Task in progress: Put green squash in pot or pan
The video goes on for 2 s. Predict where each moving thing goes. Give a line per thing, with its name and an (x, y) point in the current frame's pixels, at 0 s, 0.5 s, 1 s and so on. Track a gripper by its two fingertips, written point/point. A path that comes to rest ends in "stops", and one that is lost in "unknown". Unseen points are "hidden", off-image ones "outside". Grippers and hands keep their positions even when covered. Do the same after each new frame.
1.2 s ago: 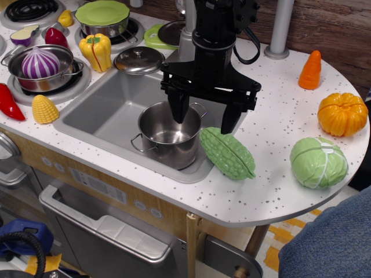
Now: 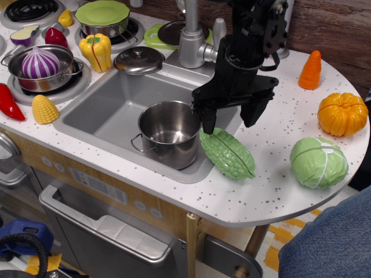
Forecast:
bumpy green squash: (227, 153) (229, 153) (237, 154) (227, 149) (189, 131)
black robot gripper: (208, 134)/(249, 127) (209, 148)/(248, 139) (215, 160)/(254, 148) (203, 156)/(243, 147) (167, 134)/(208, 133)

